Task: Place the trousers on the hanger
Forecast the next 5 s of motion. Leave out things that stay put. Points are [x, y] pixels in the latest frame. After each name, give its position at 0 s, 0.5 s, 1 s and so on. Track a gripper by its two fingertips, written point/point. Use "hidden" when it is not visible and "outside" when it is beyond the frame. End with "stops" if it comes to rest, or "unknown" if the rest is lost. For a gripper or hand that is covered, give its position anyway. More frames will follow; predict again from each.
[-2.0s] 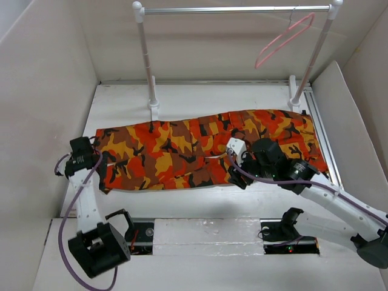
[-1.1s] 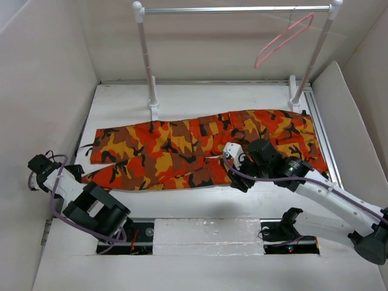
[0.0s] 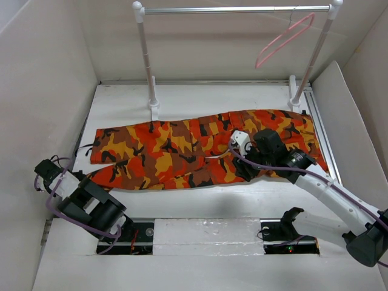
orange camouflage trousers: [210, 150] [211, 150] [212, 149] [212, 149] [212, 149] [209, 143] [206, 137] stops
robot's left gripper: [85, 183]/[85, 181] [89, 162]/[89, 160] [100, 143]/[100, 141] [107, 136]/[107, 135] [98, 143]/[98, 141] [83, 149]/[83, 148] [84, 143]/[84, 141] [90, 128]/[92, 125] [94, 141]/[98, 133] [115, 158]/[117, 151] [104, 164]/[105, 156]
robot's right gripper: [235, 174]/[240, 165] [255, 160]/[258, 158] [301, 157]/[307, 159] [315, 171]/[325, 180] [318, 174]/[318, 174] [326, 133]/[326, 133] [323, 105]/[323, 105] [311, 96]/[320, 100] [312, 91]/[312, 91] [262, 118]/[263, 118] [252, 128]/[253, 128]

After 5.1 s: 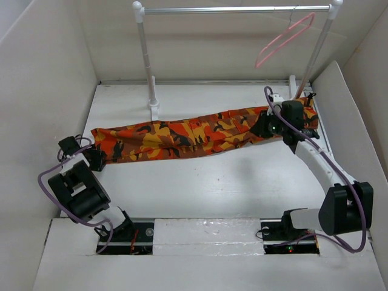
orange camouflage trousers: [205, 134] [205, 134] [204, 134] [198, 132] [192, 129] [199, 135] [198, 139] [196, 139] [196, 138] [197, 139] [202, 143]
robot's left gripper: [104, 163]/[105, 156] [105, 159]/[105, 156] [96, 144]/[97, 142] [102, 111]/[102, 109] [88, 90]/[88, 87] [90, 118]/[90, 115] [91, 137]/[91, 135] [88, 134]/[88, 132] [91, 136]/[92, 133] [91, 124]/[96, 111] [124, 154]/[130, 145]
robot's right gripper: [250, 130]/[251, 129] [243, 140]/[244, 139] [248, 143]/[249, 143] [251, 128]/[252, 128] [255, 127]/[255, 127] [257, 125]/[258, 125] [253, 127]/[254, 127] [269, 125]/[273, 124] [299, 127]/[311, 133] [292, 127]/[298, 133] [302, 140]/[302, 140]

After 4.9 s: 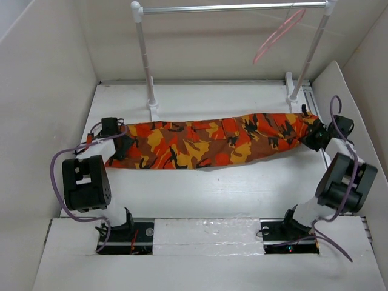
orange camouflage trousers: [201, 142] [209, 153] [211, 154] [211, 152] [232, 152] [224, 154] [200, 156] [183, 163] [183, 163] [179, 160] [176, 159]
pink hanger: [280, 34] [282, 35] [287, 36] [283, 38] [284, 39] [285, 39] [285, 39] [286, 38] [285, 38] [288, 36] [287, 34]
robot's left gripper: [125, 155]/[131, 145] [116, 149]/[123, 140] [172, 141]/[174, 140] [203, 169]/[205, 168] [233, 187]/[235, 187] [206, 154]/[207, 154] [134, 123]/[135, 122] [135, 127]/[139, 124] [155, 146]/[159, 143] [121, 161]/[124, 157] [154, 117]/[155, 116]
robot's right gripper: [300, 139]/[300, 139] [308, 167]/[319, 178] [313, 173]/[319, 183] [307, 137]/[307, 137] [319, 116]/[319, 116] [276, 109]/[276, 109] [172, 116]/[172, 116] [175, 157]/[177, 155] [229, 179]/[234, 177] [234, 176]/[240, 174] [249, 97]/[249, 97]

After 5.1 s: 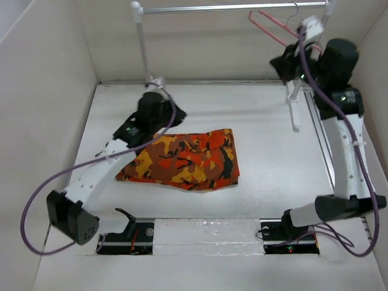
pink hanger: [287, 34] [286, 36] [286, 36] [282, 34] [282, 37] [279, 49] [254, 63] [241, 99] [238, 125] [238, 148] [240, 158]
white clothes rack: [232, 59] [232, 59] [232, 59] [232, 59] [235, 60] [239, 63] stops
robot's left gripper: [185, 114]/[186, 114] [206, 148]/[212, 149] [204, 150]/[210, 150] [204, 149]/[209, 150] [201, 135]/[212, 134] [215, 115]/[229, 114] [226, 102]/[239, 100] [238, 107]/[250, 103] [248, 112]/[250, 111] [241, 156]/[242, 155] [239, 163]/[241, 162]
robot's right gripper: [271, 61]/[273, 60] [317, 45]/[333, 41] [302, 49]/[308, 47] [293, 51]/[293, 51] [295, 42]/[295, 42] [290, 62]/[290, 62] [267, 87]/[267, 87] [253, 117]/[253, 117] [247, 133]/[250, 131] [254, 159]/[254, 159] [248, 156]/[248, 156]

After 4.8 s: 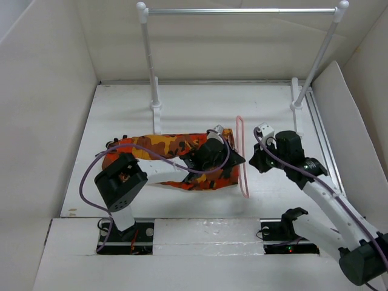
orange camouflage trousers: [176, 159] [176, 159] [174, 159] [173, 159] [176, 159] [184, 159] [201, 157] [206, 156] [210, 156] [210, 156] [213, 152]
pink hanger: [241, 156] [237, 162] [236, 164] [236, 162] [234, 159] [235, 160] [232, 160] [221, 158] [209, 158] [208, 158] [214, 145]
robot's left gripper: [243, 160]/[245, 159] [238, 166]/[240, 165] [237, 166]/[239, 165] [238, 163]/[240, 162] [233, 161]/[235, 160] [235, 162]/[236, 161] [231, 161]/[233, 160] [225, 159]/[227, 159] [207, 159]/[209, 158] [207, 157]/[209, 156] [213, 146]/[215, 145]
robot's right gripper: [249, 161]/[249, 161] [240, 151]/[240, 151] [230, 153]/[235, 151] [228, 149]/[229, 149] [234, 147]/[234, 147] [249, 148]/[249, 148] [257, 150]/[269, 150] [260, 163]/[260, 163] [270, 155]/[270, 155] [272, 158]/[275, 159] [241, 148]/[250, 142]

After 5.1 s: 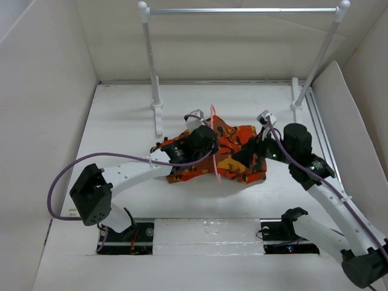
orange camouflage trousers: [213, 152] [215, 147] [209, 138] [209, 132] [211, 127] [236, 107] [270, 79] [275, 75] [271, 77] [268, 92] [270, 80]
pink hanger: [215, 143] [219, 136] [217, 128] [221, 120] [228, 111] [253, 86] [284, 55] [291, 49] [290, 51] [285, 67] [293, 59]
robot's left gripper: [216, 143]/[218, 142] [220, 134]/[222, 134] [218, 128]/[220, 127] [219, 116]/[222, 115] [218, 100]/[231, 95] [199, 87]/[212, 82] [185, 136]/[198, 132] [184, 143]/[196, 139] [188, 145]/[201, 141] [190, 145]/[203, 141] [192, 145]/[204, 142]
robot's right gripper: [232, 154]/[241, 146] [209, 156]/[215, 152] [209, 146]/[211, 145] [209, 136]/[210, 136] [219, 126]/[220, 126] [248, 93]/[249, 94] [278, 53]/[278, 54] [286, 49]/[286, 50] [285, 54]/[286, 55] [280, 70]/[281, 71] [289, 67]/[290, 68]

